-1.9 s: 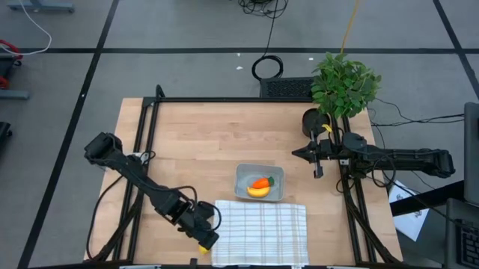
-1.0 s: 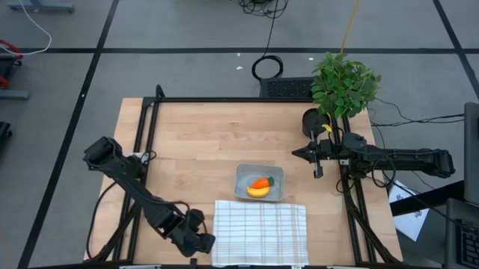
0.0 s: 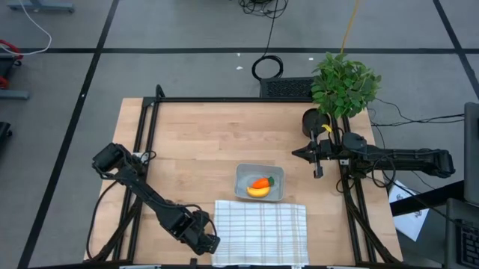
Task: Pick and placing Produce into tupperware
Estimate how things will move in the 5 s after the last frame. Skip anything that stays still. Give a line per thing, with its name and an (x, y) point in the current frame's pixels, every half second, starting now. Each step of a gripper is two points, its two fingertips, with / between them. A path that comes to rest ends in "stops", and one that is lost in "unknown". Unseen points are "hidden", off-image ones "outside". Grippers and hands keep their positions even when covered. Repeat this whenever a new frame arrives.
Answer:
yellow lemon: hidden hidden hidden hidden hidden hidden hidden (207, 214) (206, 205) (202, 196) (203, 184)
robot's left gripper: (198, 242)/(210, 248) (199, 243)/(211, 248) (200, 246)/(212, 252) (200, 246)/(212, 251) (200, 246)/(211, 252) (202, 247)/(209, 252) (202, 246)/(210, 252) (204, 226)/(211, 232) (206, 207)/(211, 215) (204, 197)/(208, 206) (207, 177)/(210, 188)

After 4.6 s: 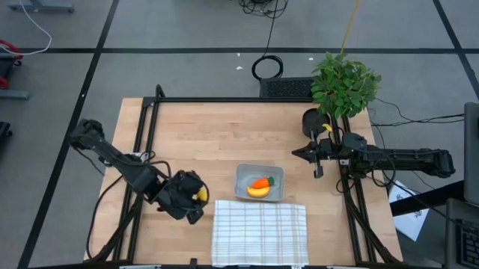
yellow lemon: (201, 194) (203, 181) (205, 169) (207, 158) (206, 157) (208, 153) (229, 148) (242, 153) (254, 161) (256, 174) (252, 167)
robot's left gripper: (204, 193)/(208, 203) (209, 175)/(211, 186) (207, 161)/(209, 173) (209, 153)/(213, 164) (209, 151)/(211, 163) (208, 147)/(209, 160) (228, 138)/(231, 150) (251, 144)/(253, 155) (259, 156)/(258, 166) (259, 171)/(257, 181) (252, 162)/(253, 172)

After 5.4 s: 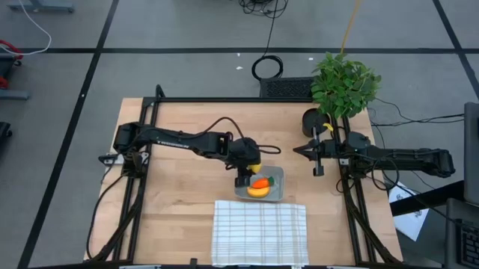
yellow lemon: (254, 167) (253, 179) (254, 179) stops
robot's left gripper: (255, 163)/(255, 173) (253, 176)/(252, 186) (252, 176)/(251, 186) (254, 177)/(253, 186) (253, 178)/(251, 188) (254, 175)/(251, 184) (252, 176)/(251, 185) (251, 175)/(251, 185) (251, 178)/(250, 187) (251, 177)/(250, 188) (255, 175)/(253, 187)

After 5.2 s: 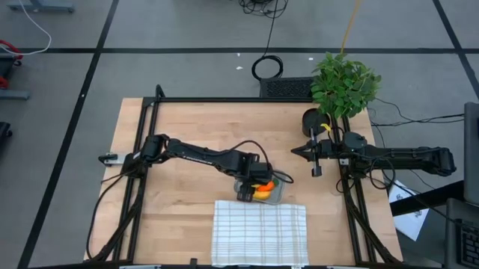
robot's left gripper: (256, 175)/(254, 187) (249, 169)/(248, 173) (245, 162)/(245, 162) (234, 155)/(234, 155) (232, 164)/(232, 164) (235, 171)/(235, 171) (236, 172)/(236, 172) (238, 175)/(238, 175) (237, 180)/(237, 180) (238, 179)/(238, 179) (235, 176)/(235, 176)
robot's right gripper: (291, 151)/(291, 151) (291, 151)/(291, 151) (291, 152)/(291, 152) (292, 153)/(292, 153) (293, 171)/(293, 171) (297, 185)/(297, 185) (295, 185)/(295, 185) (288, 182)/(288, 182) (283, 175)/(283, 175) stops

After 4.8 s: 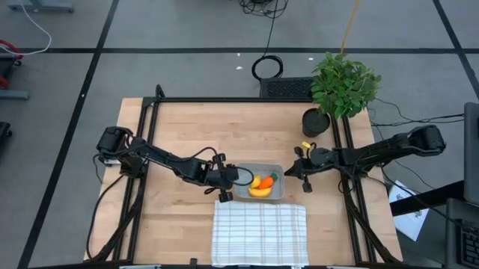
robot's left gripper: (236, 177)/(236, 177) (234, 176)/(234, 176) (228, 168)/(228, 168) (232, 159)/(232, 159) (218, 153)/(218, 153) (203, 159)/(203, 159) (200, 157)/(200, 157) (197, 155)/(197, 155) (193, 155)/(193, 155) stops
robot's right gripper: (282, 175)/(282, 175) (285, 174)/(285, 174) (289, 172)/(289, 172) (291, 169)/(291, 169) (292, 166)/(292, 166) (295, 165)/(295, 165) (299, 162)/(299, 162) (301, 163)/(301, 163) stops

